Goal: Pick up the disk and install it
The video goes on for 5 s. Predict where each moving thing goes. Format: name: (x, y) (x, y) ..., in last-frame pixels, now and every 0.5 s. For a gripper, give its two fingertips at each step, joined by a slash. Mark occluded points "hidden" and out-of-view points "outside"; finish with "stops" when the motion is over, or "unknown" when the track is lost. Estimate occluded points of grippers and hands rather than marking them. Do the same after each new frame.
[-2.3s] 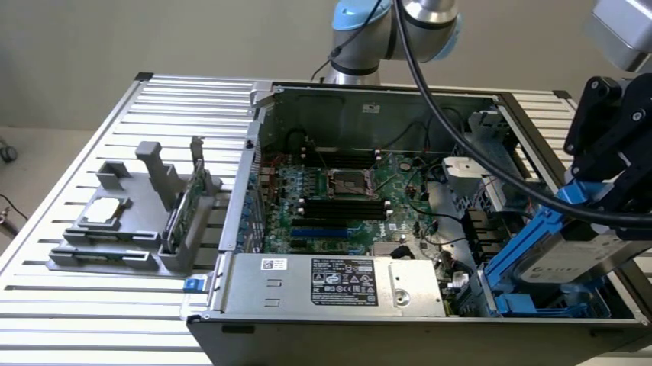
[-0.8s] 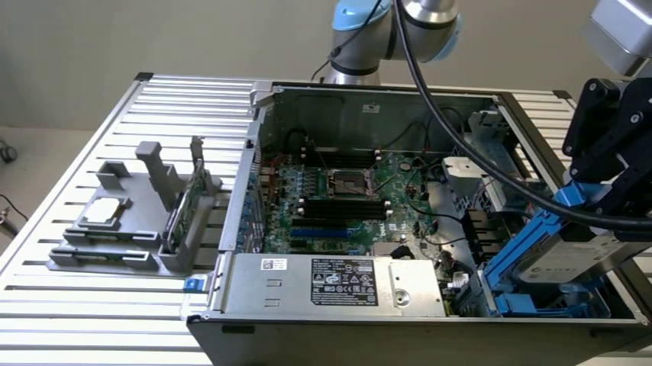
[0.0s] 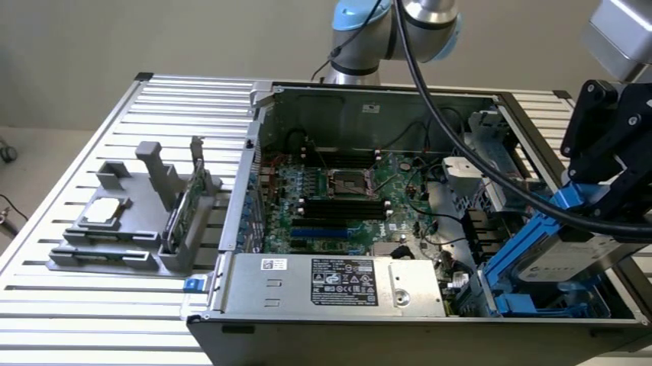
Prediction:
hard disk in blue caddy: (559, 248) (554, 255) (549, 261) (544, 268) (539, 275) (525, 290) (512, 303) stops
gripper: (557, 218)/(570, 242) (556, 220)/(568, 244) (553, 222)/(566, 245) (552, 223)/(564, 247) (551, 222)/(564, 248) (549, 219)/(566, 251) (549, 219)/(566, 251) (552, 219)/(569, 251) (556, 223)/(569, 248) (563, 233)/(566, 239) (563, 239)/(563, 240)

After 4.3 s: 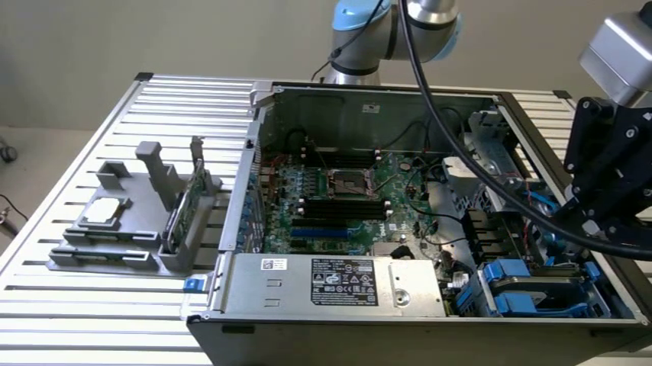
gripper: (560, 230)/(567, 241) (564, 238)/(564, 238) (561, 242)/(561, 242) (557, 246)/(558, 247) (553, 249)/(553, 249) (549, 251)/(549, 252) (545, 255)/(546, 255) (542, 258)/(543, 259) (539, 262)/(540, 263) (537, 266)/(537, 266) (535, 269)/(535, 269)

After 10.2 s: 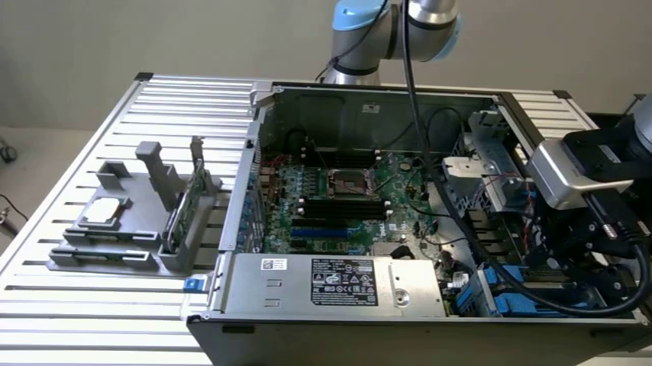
gripper: (537, 267)/(537, 267) (538, 265)/(538, 266) (538, 265)/(538, 266) (538, 265)/(538, 266) (538, 265)/(538, 266) (538, 265)/(538, 265) (539, 265)/(539, 265) (547, 259)/(547, 260) (549, 255)/(550, 256) (547, 250)/(548, 251) (545, 246)/(546, 246)

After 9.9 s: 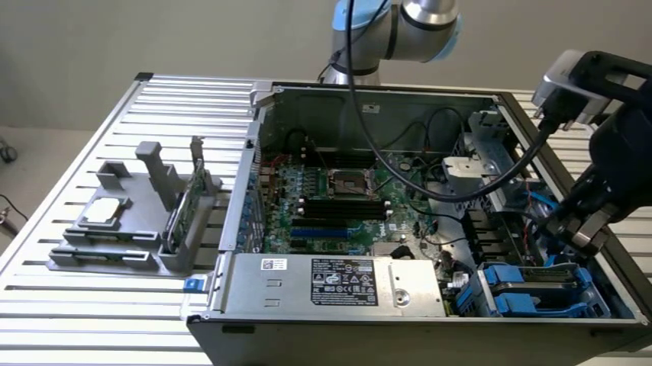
gripper: (548, 237)/(548, 237) (544, 237)/(544, 238) (540, 238)/(540, 238) (536, 238)/(536, 238) (533, 238)/(533, 238) (531, 238)/(530, 238) (529, 238)/(528, 238) stops

